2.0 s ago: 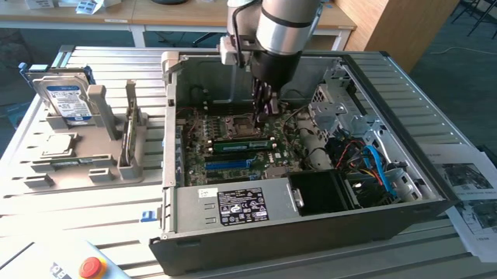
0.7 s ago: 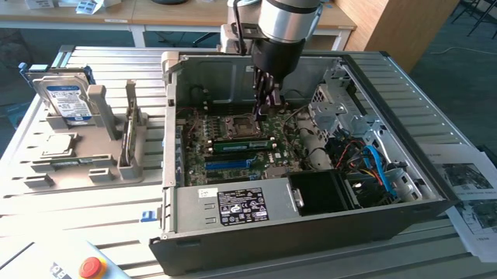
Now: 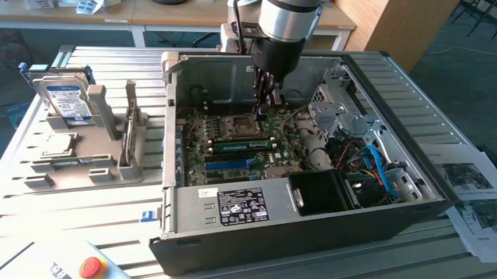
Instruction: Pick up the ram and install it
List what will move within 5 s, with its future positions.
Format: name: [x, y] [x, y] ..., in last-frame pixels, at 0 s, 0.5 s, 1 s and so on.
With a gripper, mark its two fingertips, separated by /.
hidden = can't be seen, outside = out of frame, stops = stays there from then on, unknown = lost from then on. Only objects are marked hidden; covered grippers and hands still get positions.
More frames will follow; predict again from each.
gripper: [258, 115]/[259, 120] [258, 115]/[259, 120] [258, 115]/[259, 120] [258, 117]/[258, 117] [258, 117]/[258, 117] [260, 117]/[260, 117] [266, 118]/[266, 118] [272, 118]/[272, 118] [277, 118]/[277, 118] stops

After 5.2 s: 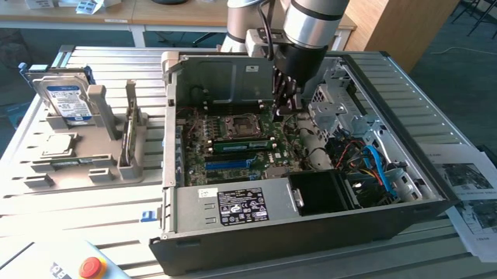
gripper: [276, 121]/[276, 121] [275, 124]/[275, 124] [275, 127]/[275, 127] [274, 130]/[274, 130] [273, 132]/[273, 132] [273, 135]/[273, 135] stops

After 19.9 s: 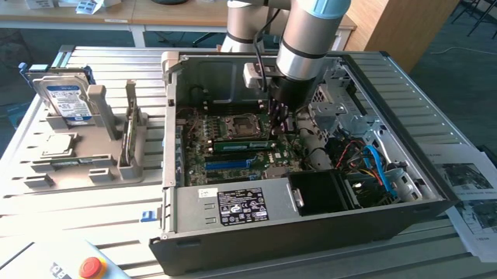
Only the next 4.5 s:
gripper: [272, 139]/[272, 139] [271, 139]/[271, 139] [266, 139]/[266, 140] [259, 140]/[259, 140] [250, 140]/[250, 140] [243, 141]/[243, 141] [239, 141]/[239, 141] stops

